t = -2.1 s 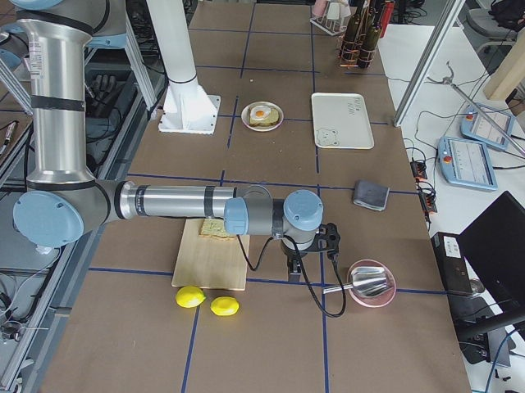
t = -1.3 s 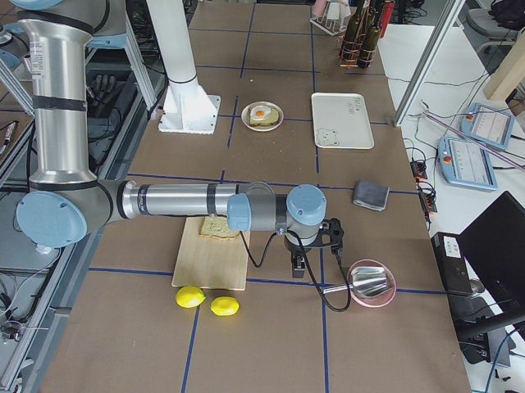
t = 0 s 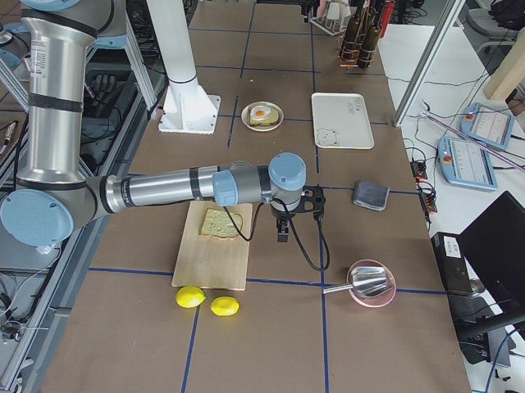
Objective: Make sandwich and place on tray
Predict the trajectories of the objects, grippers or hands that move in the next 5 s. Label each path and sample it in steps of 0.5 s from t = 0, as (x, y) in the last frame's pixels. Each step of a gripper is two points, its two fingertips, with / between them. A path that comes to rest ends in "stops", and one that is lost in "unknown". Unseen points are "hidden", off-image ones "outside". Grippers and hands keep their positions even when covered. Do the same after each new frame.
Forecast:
plain bread slice: (221, 223) (221, 223) (221, 223) (221, 223) (221, 223) (221, 223) (221, 224) (221, 225) (221, 225) (227, 211) (239, 187)
robot's left gripper: (313, 19)/(305, 24) (309, 28)/(302, 33) (305, 35)/(299, 39) stops
robot's right gripper: (282, 210)/(282, 236) (261, 214)/(258, 240) (238, 214)/(234, 238) (228, 217)/(223, 239) (219, 223)/(215, 244) (215, 231)/(213, 245) (215, 232)/(213, 244) (215, 232)/(213, 243) (214, 235)/(214, 237) (218, 222)/(218, 223) (236, 190)/(236, 192)

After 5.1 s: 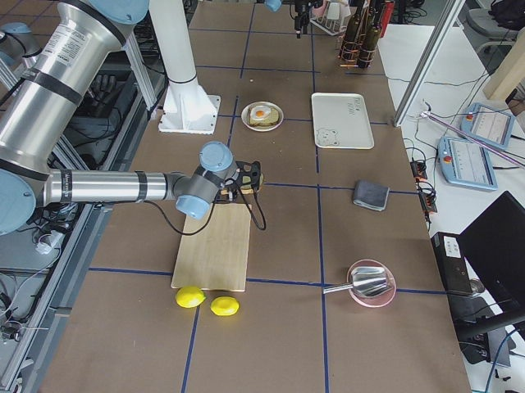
plain bread slice: (240, 183) (266, 139) (274, 119) (270, 117) (266, 115) (265, 114) (264, 114) (263, 114) hidden hidden hidden
robot's left gripper: (304, 36)/(298, 40) (304, 37)/(298, 40) (304, 37)/(298, 41) (304, 37)/(298, 41) (304, 39)/(298, 43) (302, 49)/(297, 54) (286, 70)/(283, 76) (270, 88)/(268, 94) (260, 98)/(258, 103) (257, 103)/(256, 107) (257, 106)/(256, 108)
robot's right gripper: (240, 185)/(240, 187) (267, 143)/(267, 145) (267, 109)/(267, 111) (259, 111)/(259, 112) (259, 116)/(259, 118) (268, 107)/(266, 121) (283, 113)/(281, 130) (287, 129)/(288, 145) (289, 138)/(291, 156) stops

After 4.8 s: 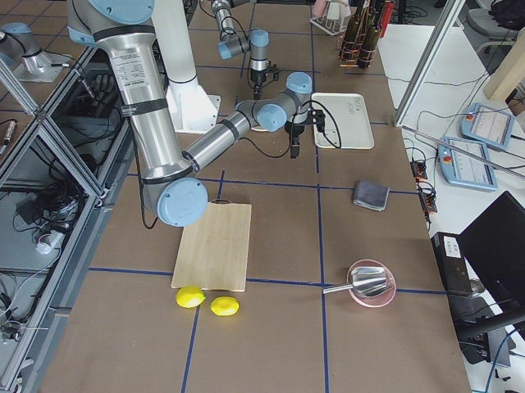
plain bread slice: hidden hidden (264, 107) (279, 96) (299, 91) (331, 98) (352, 103) (350, 110) (349, 114) stops
round white plate: (262, 116) (263, 114) (264, 112) (277, 101) (297, 95) (326, 102) (348, 108) (345, 114) (343, 118) stops
bread slice with fried egg: hidden hidden hidden hidden (298, 96) (328, 103) (348, 108) (345, 114) stops
robot's left gripper: (257, 105)/(256, 107) (257, 107)/(257, 108) (261, 102)/(261, 103) (271, 87)/(271, 87) (287, 84)/(288, 84) (313, 94)/(314, 94) (328, 101)/(328, 102) (325, 108)/(326, 108) (322, 95)/(334, 97) (318, 69)/(326, 74) (315, 41)/(318, 49)
robot's right gripper: (291, 140)/(292, 158) (290, 140)/(292, 158) (291, 144)/(293, 161) (288, 161)/(291, 180) (291, 191)/(296, 213) (296, 226)/(302, 251) (297, 236)/(302, 262) stops

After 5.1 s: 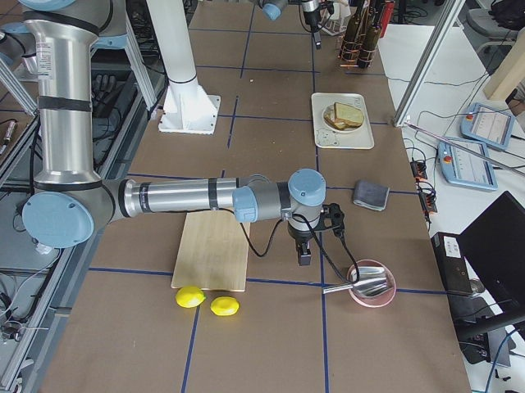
robot's left gripper: (316, 37)/(317, 45) (317, 5)/(314, 14) outside outside/(292, 3) outside/(290, 3) outside/(290, 3) outside/(290, 3) outside/(291, 4) outside/(291, 3) outside/(291, 0) outside
robot's right gripper: (297, 233)/(301, 260) (296, 234)/(301, 261) (296, 233)/(300, 260) (295, 232)/(298, 260) (292, 236)/(294, 264) (288, 241)/(289, 270) stops

